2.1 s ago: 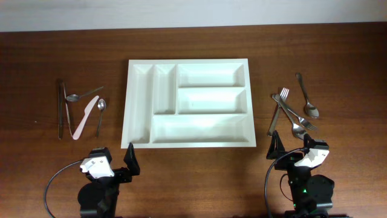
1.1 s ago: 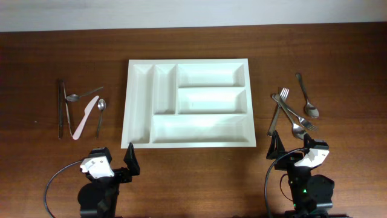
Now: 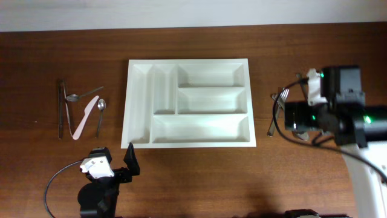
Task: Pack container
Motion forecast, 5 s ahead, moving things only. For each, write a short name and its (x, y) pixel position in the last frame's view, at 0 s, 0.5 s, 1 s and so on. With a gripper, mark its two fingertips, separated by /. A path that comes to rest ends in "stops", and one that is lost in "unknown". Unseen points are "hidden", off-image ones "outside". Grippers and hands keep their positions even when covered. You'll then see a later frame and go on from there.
large metal spoon: (308, 98) (308, 98) (308, 98) (308, 98) (305, 95) (306, 90) (305, 89) (297, 81) (296, 84) stops
robot's right gripper: (286, 111)/(323, 109) (311, 92)/(337, 109) (307, 98)/(328, 113) (305, 102)/(324, 118) (307, 107)/(315, 113) (310, 109)/(311, 109) (310, 106)/(310, 106) (307, 93)/(307, 93) (305, 96)/(305, 96) (301, 104)/(302, 104) (297, 101)/(306, 107)

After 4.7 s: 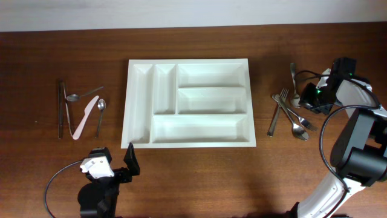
large metal spoon: (295, 87) (296, 87) (292, 84) (288, 82) (291, 81) (292, 80) (292, 78) (295, 81) (304, 85) stops
robot's right gripper: (299, 103)/(304, 105) (294, 99)/(304, 105) (290, 99)/(294, 102) (292, 99)/(292, 99) (297, 98)/(297, 99) (305, 100)/(305, 100) (303, 88)/(303, 88) (305, 92)/(305, 92) (310, 101)/(310, 101) (311, 101)/(311, 101) (306, 103)/(306, 103)

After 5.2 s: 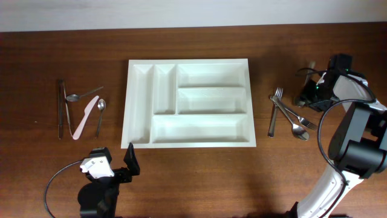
large metal spoon: (305, 85) (304, 85) (301, 83) (306, 88) (307, 89) (306, 89) (305, 87) (307, 82) (298, 74) (273, 72) (235, 73)
robot's right gripper: (300, 100)/(308, 105) (298, 94)/(309, 101) (291, 86)/(303, 94) (307, 94)/(311, 98) (308, 97)/(310, 98) (305, 95)/(312, 101) (306, 96)/(306, 96) (304, 93)/(304, 93) (304, 78)/(304, 78) (275, 74)/(275, 74) (234, 76)/(234, 76)

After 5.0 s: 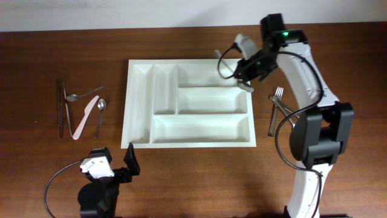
large metal spoon: (235, 73) (218, 92) (213, 102) (213, 104) stops
robot's right gripper: (234, 76)/(234, 76) (220, 94)/(220, 94) (215, 103)/(215, 103) (212, 105)/(214, 96) (265, 71)/(279, 69) (288, 90)/(304, 93) (285, 101)/(301, 104) (285, 88)/(306, 90) (281, 120)/(301, 121) stops

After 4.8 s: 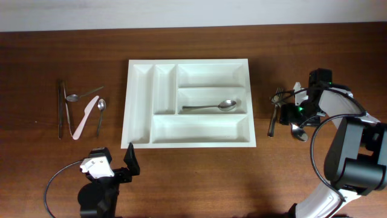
large metal spoon: (291, 121) (291, 121) (292, 121) (289, 120) (289, 116) (277, 99) (252, 89) (230, 94) (223, 100) (216, 105) (211, 108)
robot's right gripper: (280, 122)/(299, 123) (283, 121)/(296, 122) (285, 122)/(294, 123) (289, 123)/(289, 123) (288, 120)/(288, 120) (287, 97)/(287, 97) (246, 88)/(246, 88) (226, 95)/(226, 95) (225, 99)/(225, 99) (223, 106)/(223, 100) (214, 92)/(224, 71)

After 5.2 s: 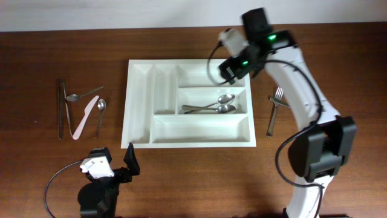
metal fork: (295, 110) (295, 110) (296, 110) (296, 110) (296, 110) (296, 110) (295, 111) (294, 110) (295, 108) (298, 94) (283, 80)
metal fork: (275, 111) (275, 111) (275, 111) (275, 111) (275, 111) (275, 111) (275, 111) (271, 102) (274, 92) stops
robot's right gripper: (222, 76)/(243, 59) (276, 83)/(302, 80) (273, 114)/(298, 114) (281, 101)/(306, 96) (284, 108)/(306, 96) (288, 113)/(306, 104) (289, 114)/(299, 109) (293, 112)/(293, 112) (293, 110)/(293, 110) (296, 96)/(296, 96) (286, 80)/(286, 80)

